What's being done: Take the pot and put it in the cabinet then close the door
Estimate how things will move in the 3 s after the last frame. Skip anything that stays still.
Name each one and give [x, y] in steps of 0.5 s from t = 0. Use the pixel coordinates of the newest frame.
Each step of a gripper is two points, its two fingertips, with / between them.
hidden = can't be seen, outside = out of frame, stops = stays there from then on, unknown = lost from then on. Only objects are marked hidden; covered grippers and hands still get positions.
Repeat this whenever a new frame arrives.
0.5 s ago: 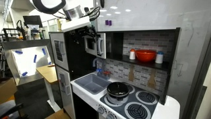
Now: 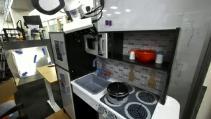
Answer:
black robot gripper: [82, 45]/[97, 40] [83, 45]/[97, 40] [84, 45]/[97, 40] [76, 51]/[92, 47] [68, 54]/[86, 49] [59, 52]/[79, 44] [53, 50]/[73, 40]

